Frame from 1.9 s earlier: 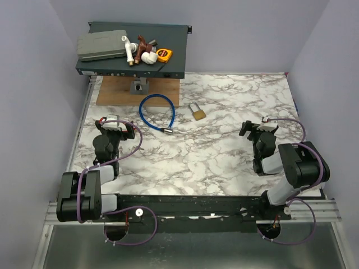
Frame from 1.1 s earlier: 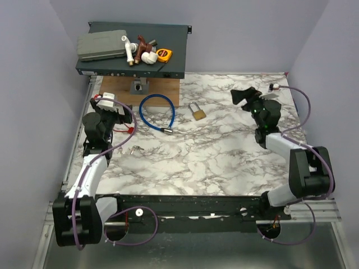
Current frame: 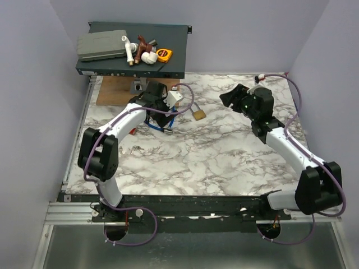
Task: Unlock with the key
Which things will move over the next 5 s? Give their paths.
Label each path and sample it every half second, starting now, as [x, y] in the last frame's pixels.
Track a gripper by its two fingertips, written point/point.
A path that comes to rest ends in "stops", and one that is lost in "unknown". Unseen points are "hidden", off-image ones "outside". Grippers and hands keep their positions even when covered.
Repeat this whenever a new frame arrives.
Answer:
blue cable lock: [157, 114] [157, 114] [157, 114] [168, 126] [178, 139] stops
robot's left gripper: [154, 108]/[166, 122] [158, 116]/[160, 119] [166, 124]/[167, 127] [179, 135]/[180, 138] [188, 140]/[192, 149] [130, 130]/[134, 134] [115, 122]/[115, 122] [117, 123]/[117, 123] [123, 124]/[124, 124] [128, 129]/[128, 129] [142, 135]/[142, 136]
robot's right gripper: [222, 95]/[231, 99] [233, 99]/[237, 99] [239, 97]/[243, 98] [243, 99]/[246, 100] [242, 101]/[246, 102] [239, 101]/[240, 102] [239, 103]/[239, 103] [238, 102]/[238, 102] [239, 102]/[239, 102] [241, 101]/[241, 101] [243, 102]/[243, 102]

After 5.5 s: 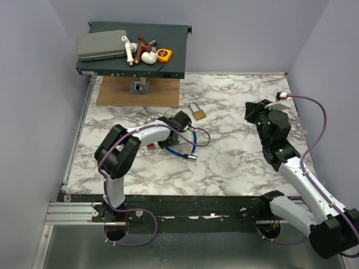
blue cable lock: [178, 139] [188, 138] stops
red cable padlock: [144, 140] [147, 137] [147, 137] [148, 137] [148, 137] [148, 138] [148, 138] [148, 138] [148, 138] [149, 141] [151, 143]
robot's left gripper: [159, 142]/[159, 142] [178, 145]/[179, 145] [136, 130]/[137, 130] [143, 128]/[143, 129] [148, 132]/[148, 132] [149, 139]/[149, 140] [164, 148]/[164, 148] [148, 135]/[148, 135] [143, 142]/[143, 143] [151, 146]/[151, 146] [166, 141]/[166, 142]

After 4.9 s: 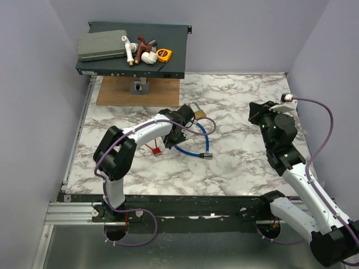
blue cable lock: [190, 138] [190, 138] [190, 138] [190, 138] [196, 137] [206, 136] [210, 136] stops
red cable padlock: [151, 143] [151, 143] [151, 143] [151, 143] [163, 137] [176, 131] hidden hidden [180, 129] stops
robot's left gripper: [167, 146]/[167, 147] [141, 122]/[147, 128] [129, 130]/[136, 135] [128, 133]/[135, 138] [128, 131]/[135, 136] [128, 130]/[134, 134] [127, 141]/[133, 146] [122, 142]/[129, 147] [121, 142]/[128, 147] [121, 143]/[127, 148] [114, 144]/[121, 149]
robot's right gripper: [252, 102]/[252, 102] [185, 120]/[193, 118] [151, 143]/[159, 136] [150, 153]/[159, 145] [164, 144]/[170, 141] [180, 138]/[189, 134] [166, 131]/[176, 125] [180, 112]/[190, 109] [190, 103]/[200, 103] [194, 104]/[204, 104] [189, 113]/[197, 112]

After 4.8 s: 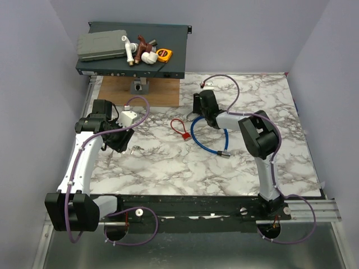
brass padlock: [196, 115] hidden hidden hidden [187, 120] hidden [187, 120] stops
robot's left gripper: [119, 143]/[126, 148] [104, 147]/[110, 151] [97, 151]/[99, 152] [109, 154]/[110, 156] [128, 151]/[130, 153] [124, 136]/[128, 140] [99, 146]/[114, 152] [87, 139]/[103, 143] [86, 136]/[100, 140] [86, 137]/[100, 142] [87, 139]/[101, 143]
robot's right gripper: [193, 106]/[201, 106] [187, 112]/[197, 111] [180, 116]/[188, 114] [186, 118]/[194, 116] [191, 117]/[198, 115] [170, 125]/[183, 118] [125, 151]/[134, 136] [118, 162]/[124, 146] [117, 160]/[121, 148] [125, 156]/[125, 156] [153, 154]/[153, 154]

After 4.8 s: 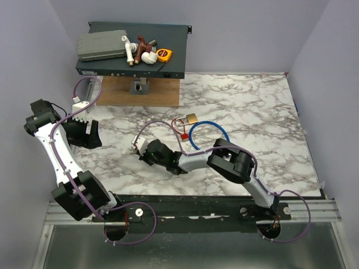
silver keys on ring: [136, 149] [138, 147] hidden hidden [150, 148] hidden [173, 154] stops
small dark key: hidden [135, 149] hidden hidden hidden hidden [164, 142] [161, 140] [161, 139] [164, 139] [165, 139]
robot's left gripper: [87, 138]/[101, 143] [90, 140]/[104, 145] [100, 145]/[113, 150] [99, 144]/[113, 149] [99, 144]/[113, 149] [106, 143]/[119, 149] [116, 140]/[128, 148] [143, 132]/[152, 149] [161, 136]/[163, 153] [166, 139]/[167, 144] [169, 141]/[170, 147]
robot's right gripper: [141, 154]/[141, 154] [167, 157]/[171, 153] [135, 144]/[144, 131] [137, 145]/[141, 139] [153, 146]/[153, 146] [165, 151]/[165, 151] [162, 139]/[162, 139] [160, 134]/[160, 134] [159, 136]/[159, 136] [164, 133]/[164, 133] [164, 134]/[164, 134]

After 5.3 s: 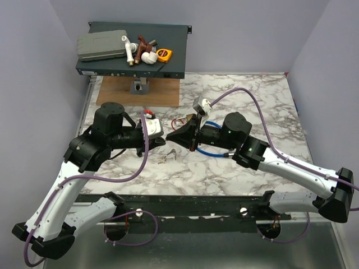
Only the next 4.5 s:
small dark key: [166, 140] [168, 142] [166, 148] [165, 155] [164, 154] [164, 152] [164, 150] stops
robot's left gripper: [166, 142]/[166, 143] [166, 144]/[166, 144] [164, 151]/[165, 152] [164, 155]/[164, 155] [164, 155]/[164, 155] [164, 151]/[165, 159] [162, 146]/[163, 157] [164, 152]/[164, 153] [162, 151]/[162, 151] [159, 147]/[159, 147]
robot's right gripper: [166, 137]/[166, 136] [169, 137]/[169, 137] [167, 144]/[174, 128] [166, 154]/[168, 136] [164, 152]/[164, 144] [165, 149]/[165, 149] [167, 147]/[167, 147] stops

